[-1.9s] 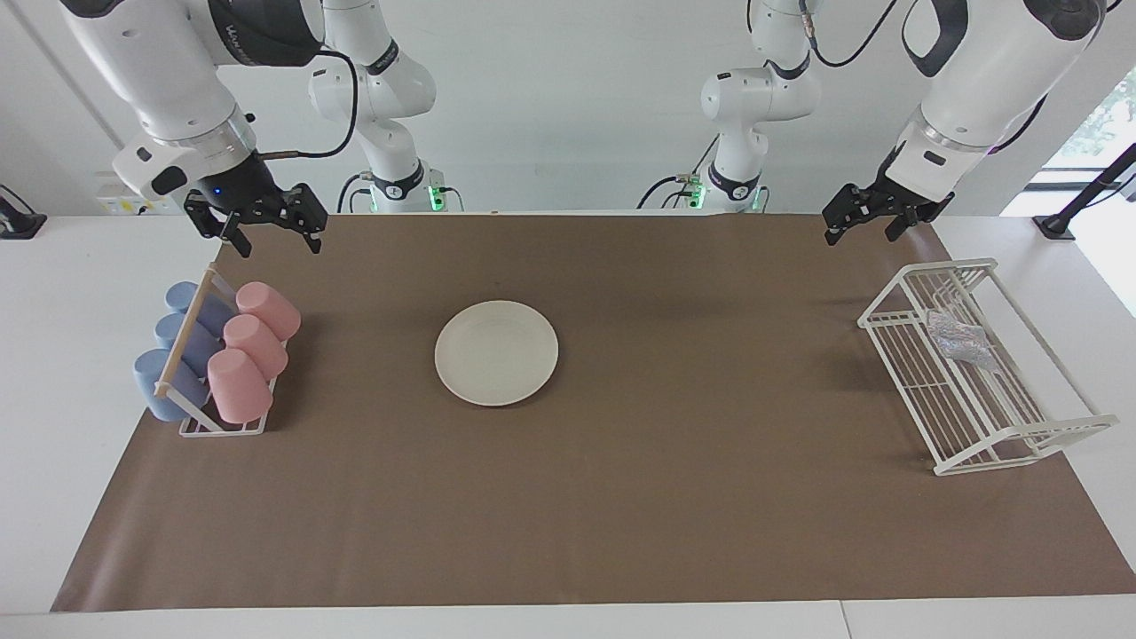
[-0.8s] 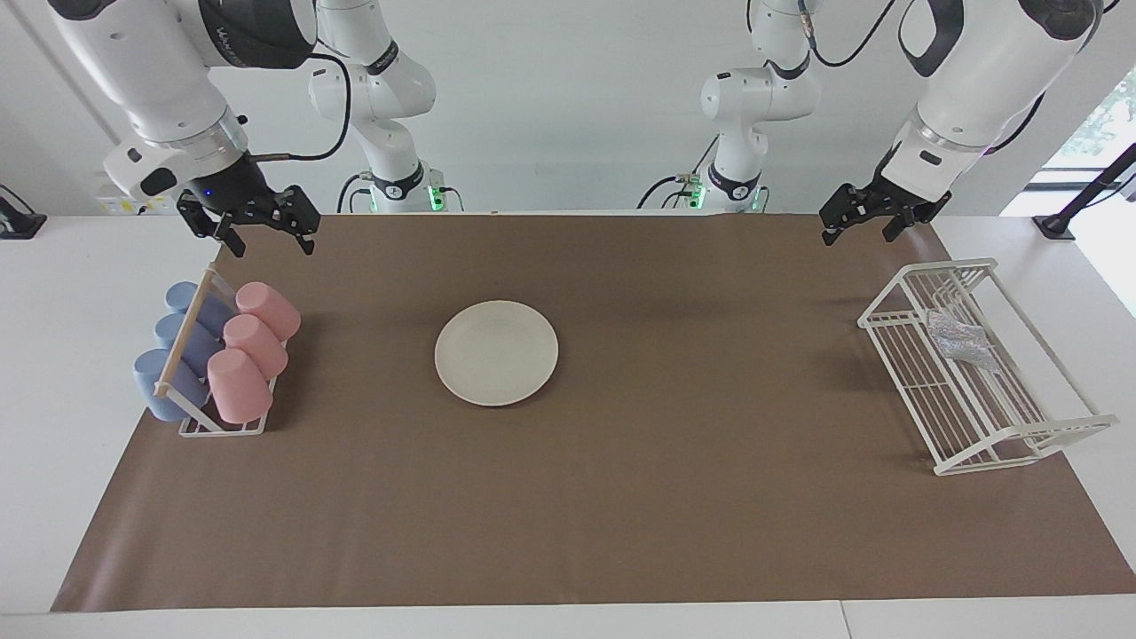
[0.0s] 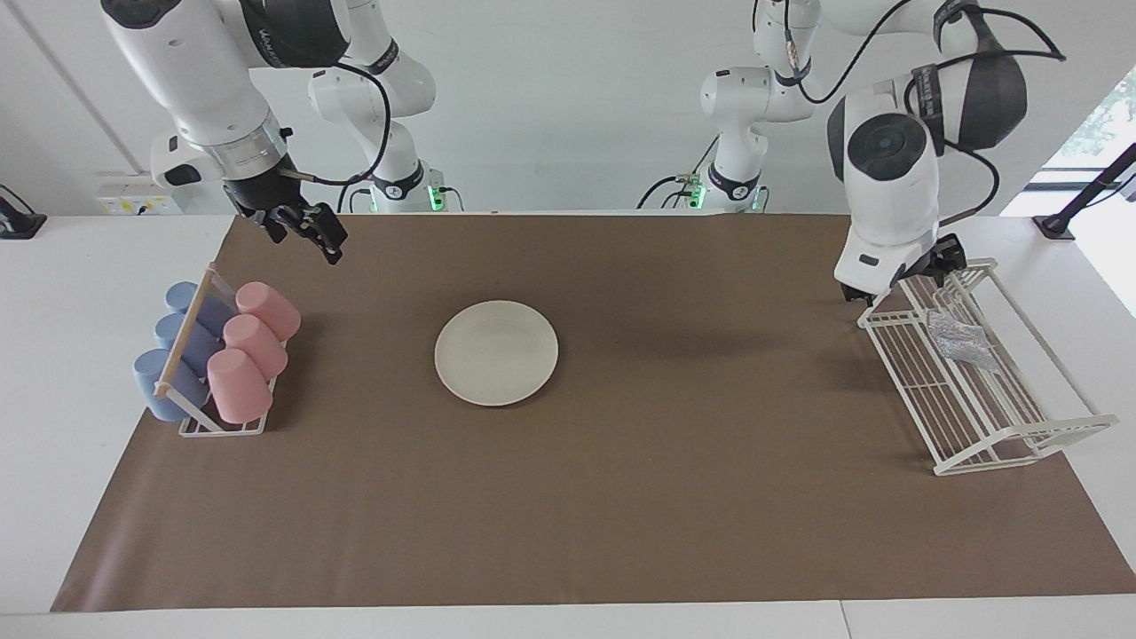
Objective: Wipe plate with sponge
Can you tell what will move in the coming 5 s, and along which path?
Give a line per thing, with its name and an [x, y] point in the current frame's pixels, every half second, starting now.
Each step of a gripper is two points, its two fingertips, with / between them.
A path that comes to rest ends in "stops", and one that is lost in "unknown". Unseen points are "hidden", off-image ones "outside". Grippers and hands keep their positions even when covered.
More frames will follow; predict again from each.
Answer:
silvery mesh sponge: [960, 339] [960, 339] [960, 339] [966, 346] [973, 350] [896, 341] [785, 306] [718, 286] [629, 277] [621, 277] [618, 272]
robot's left gripper: [873, 300]/[938, 281] [902, 352]/[963, 330] [920, 357]/[977, 332] [943, 350]/[958, 343] [955, 347]/[958, 345] [879, 328]/[882, 326] [800, 305]/[801, 305] [726, 276]/[726, 277] [649, 272]/[649, 273] [639, 269]/[639, 271] [636, 266]/[636, 267]
robot's right gripper: [283, 240]/[335, 259] [338, 226]/[364, 265] [370, 221]/[384, 263] [417, 226]/[421, 270] [491, 237]/[492, 281] [545, 247]/[542, 292] [560, 241]/[560, 286] [571, 237]/[573, 281] [576, 240]/[578, 283] [592, 253]/[595, 292] [603, 259]/[608, 294]

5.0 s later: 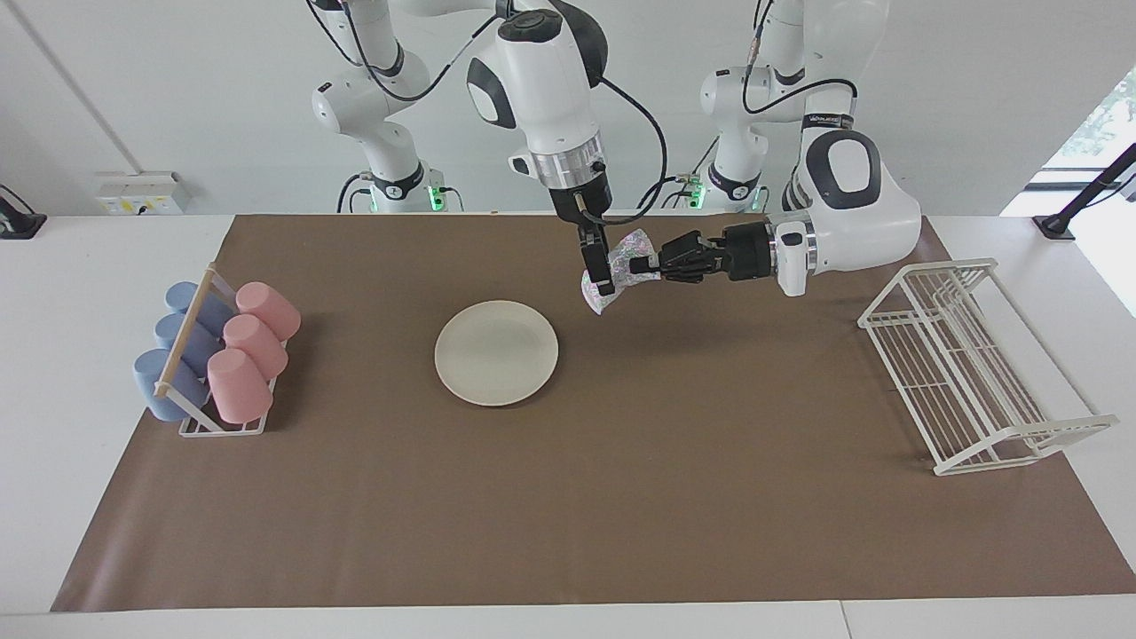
silvery mesh sponge: [618, 272] [619, 270] [618, 268] [594, 290] [553, 323] [512, 350] [504, 351] [473, 357] [504, 351] [533, 345] [491, 355]
robot's left gripper: [636, 266]/[636, 267] [634, 263]/[634, 264] [629, 259]/[630, 262] [631, 249]/[641, 271] [673, 267]/[697, 290] [739, 279]/[778, 296] [792, 280]/[840, 290] stops
robot's right gripper: [603, 259]/[608, 294] [607, 277]/[609, 287] [606, 281]/[607, 286] [576, 302]/[576, 307] [506, 354]/[506, 360] [507, 359]/[508, 364] [499, 361]/[500, 366] [454, 369]/[456, 374] [482, 365]/[484, 370] [525, 356]/[527, 361] [480, 368]/[482, 373]

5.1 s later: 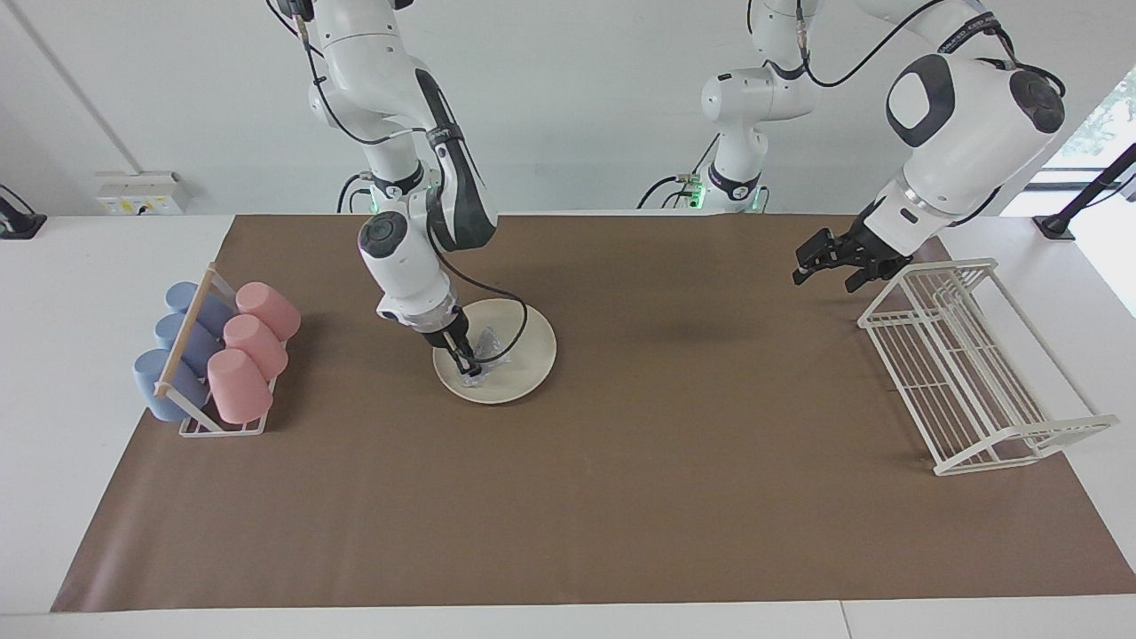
silvery mesh sponge: [481, 357] [494, 354] [527, 346] [562, 323] [571, 298] [584, 286] [598, 280] [600, 279] [600, 279] [600, 282] [616, 291]
robot's left gripper: [799, 279]/[848, 287] [799, 280]/[848, 287] [799, 280]/[848, 287] [793, 278]/[839, 286] [730, 255]/[757, 277] [622, 249]/[645, 279] [614, 255]/[637, 286] [614, 259]/[635, 287] [614, 273]/[617, 277] [617, 275]/[618, 276] [630, 282]/[632, 283]
robot's right gripper: [474, 370]/[476, 375] [485, 366]/[487, 371] [516, 357]/[518, 362] [549, 337]/[550, 342] [558, 308]/[559, 314] [580, 292]/[581, 298] [589, 288]/[590, 293] [589, 288]/[590, 294] [588, 289]/[589, 295] [581, 285]/[584, 306] [485, 270]/[505, 310]

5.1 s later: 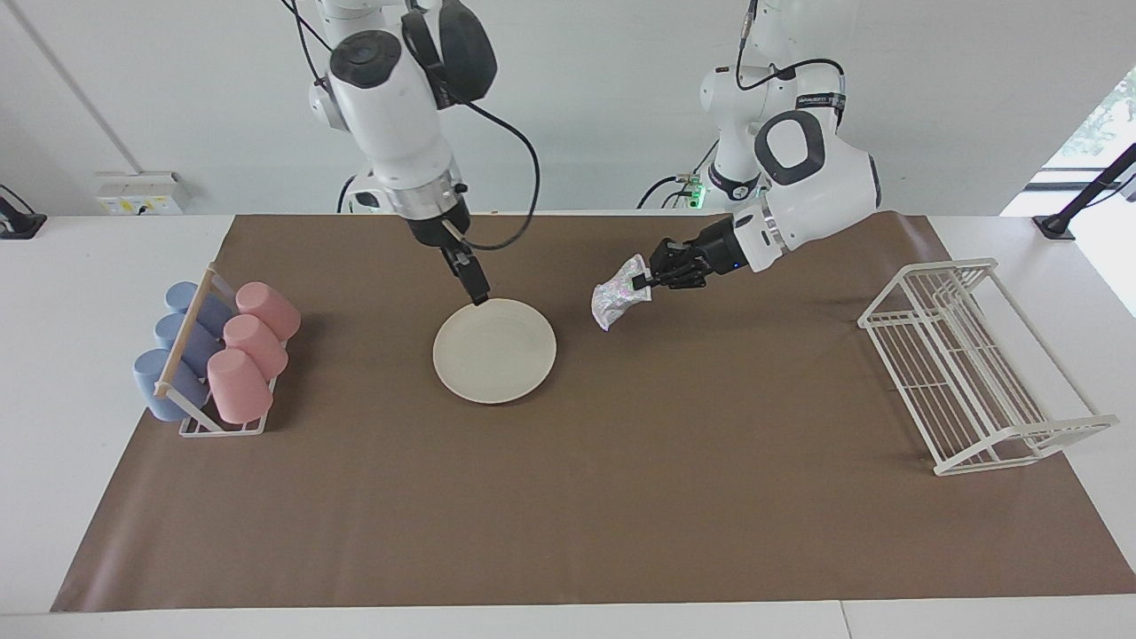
silvery mesh sponge: [619, 293] [662, 298] [731, 300] [768, 303] [800, 302] [857, 302] [918, 293] [998, 347] [987, 357] stops
robot's left gripper: [637, 285]/[638, 286] [672, 291]/[674, 292] [739, 294]/[742, 295] [779, 292]/[781, 292] [818, 285]/[820, 285] [871, 280]/[874, 279] [940, 292]/[943, 291] [981, 337]/[984, 336] [965, 349]/[967, 348] [958, 355]/[961, 354] [937, 365]/[973, 349]
robot's right gripper: [455, 264]/[480, 301] [333, 219]/[376, 241] [284, 207]/[334, 221] [282, 210]/[333, 221] [257, 232]/[314, 236] [238, 254]/[298, 254] [221, 250]/[282, 250] stops

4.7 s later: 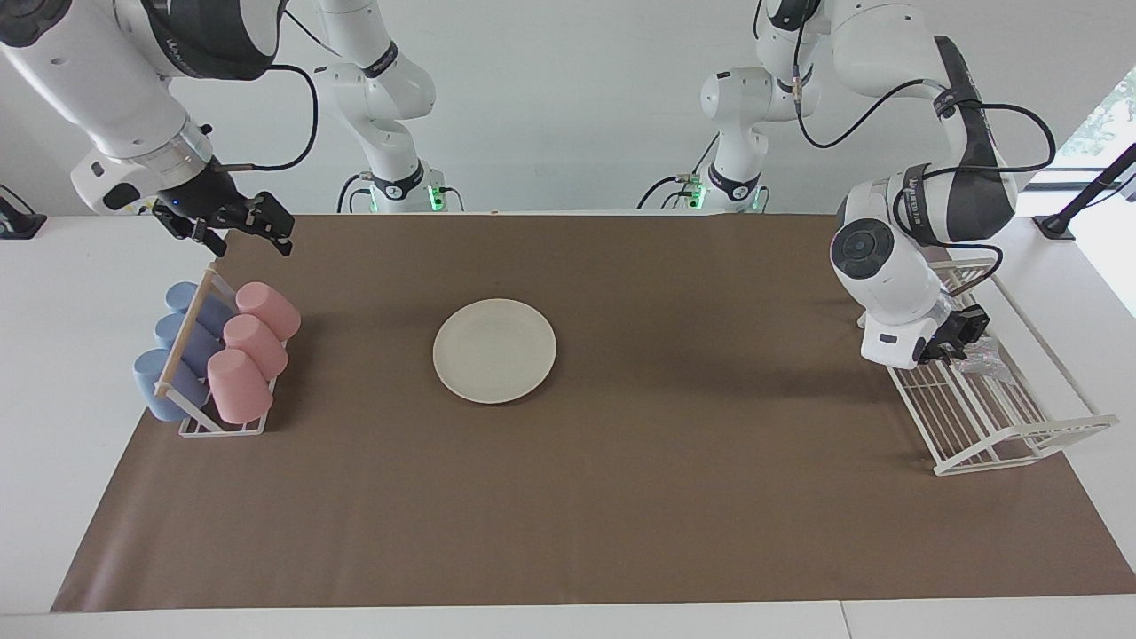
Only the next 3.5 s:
robot's left gripper: [951, 358]/[962, 353] [928, 367]/[979, 345] [902, 369]/[959, 342] [875, 340]/[925, 315] [865, 288]/[916, 269] [856, 242]/[913, 231] [846, 219]/[904, 214] [839, 224]/[896, 221]

